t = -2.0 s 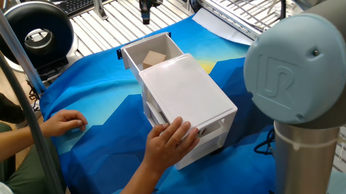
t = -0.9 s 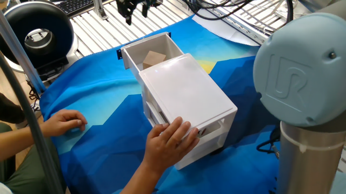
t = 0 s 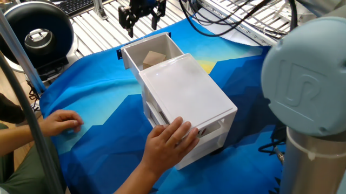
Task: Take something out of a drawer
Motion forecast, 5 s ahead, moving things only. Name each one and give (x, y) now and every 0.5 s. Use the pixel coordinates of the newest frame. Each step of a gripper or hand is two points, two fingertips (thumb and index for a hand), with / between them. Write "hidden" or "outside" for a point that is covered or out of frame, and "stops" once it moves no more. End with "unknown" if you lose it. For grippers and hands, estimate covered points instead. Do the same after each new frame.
hand on the left: (77, 123)/(83, 124) outside outside outside outside outside (22, 108)/(24, 116) (42, 129)/(47, 139) (42, 157)/(44, 169) (45, 176)/(48, 183) (45, 176)/(48, 183)
gripper: (130, 37)/(150, 31) (136, 44)/(156, 37) (137, 51)/(158, 45) (137, 56)/(157, 49) (140, 57)/(152, 53) (145, 56)/(150, 54) (136, 55)/(157, 46) (136, 54)/(157, 45) (139, 57)/(157, 48) (142, 56)/(152, 52) (148, 52)/(148, 52)

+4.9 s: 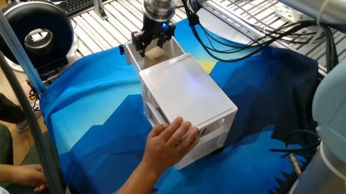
wooden block: (156, 58) (155, 54) (155, 48) (164, 27) (177, 13) (175, 8) (182, 1) (183, 3) (182, 9) (189, 15) (186, 25)
hand on the left: (45, 176)/(48, 183) (45, 176)/(48, 182) (45, 175)/(48, 182) (43, 172)/(47, 182) (50, 138)/(56, 141) (68, 128)/(70, 134) stops
gripper: (148, 54)/(148, 53) (146, 48)/(147, 48) (147, 37)/(147, 37) (155, 20)/(155, 20) (166, 6)/(166, 5) (163, 2)/(163, 2) outside outside (171, 6)/(171, 6) (179, 12)/(179, 11) (175, 22)/(176, 22)

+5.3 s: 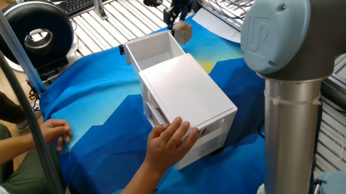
wooden block: (182, 32) (179, 39) (181, 40) stops
hand on the left: (69, 129)/(70, 135) (69, 129)/(70, 135) (69, 129)/(70, 135) (70, 128)/(71, 134) (70, 128)/(72, 134) (75, 118)/(78, 123) (76, 111)/(79, 114) (74, 113)/(76, 116) (72, 114)/(76, 118) stops
gripper: (172, 29)/(172, 29) (168, 37)/(169, 36) (167, 41)/(178, 32) (174, 30)/(174, 30) (174, 20)/(174, 20) (163, 14)/(163, 14) (169, 8)/(169, 7) outside outside outside outside

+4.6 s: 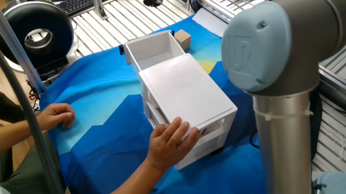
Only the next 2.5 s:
gripper: outside outside outside outside outside (169, 1)/(170, 1)

